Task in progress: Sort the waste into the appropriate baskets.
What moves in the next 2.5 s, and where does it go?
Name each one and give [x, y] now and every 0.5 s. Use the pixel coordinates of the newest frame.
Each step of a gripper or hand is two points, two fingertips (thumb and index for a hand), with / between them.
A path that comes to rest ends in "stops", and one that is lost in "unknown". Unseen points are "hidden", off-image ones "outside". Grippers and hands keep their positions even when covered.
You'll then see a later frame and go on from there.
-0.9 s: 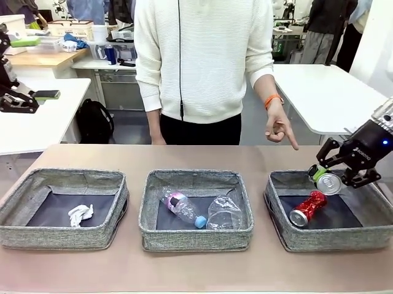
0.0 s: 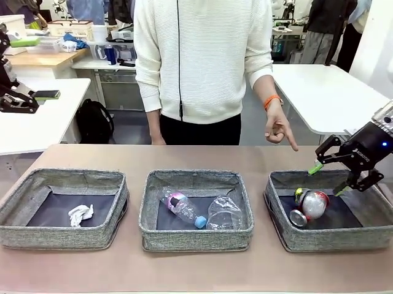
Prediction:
black and green crushed can: [310, 202] [300, 214] [302, 217] stops
hand on the left: [166, 153]/[161, 164] [165, 153]/[160, 164] [162, 154]/[157, 165] [152, 156]/[148, 167] stops
hand on the right: [267, 135]/[297, 151] [266, 135]/[297, 151] [247, 129]/[252, 138] [227, 154]/[232, 165] [221, 156]/[225, 167] [221, 156]/[225, 167]
robot's right gripper: [335, 194]/[312, 175] [338, 193]/[311, 168] [324, 161]/[312, 129] [326, 93]/[353, 45] [323, 100]/[351, 52] [325, 99]/[352, 51]

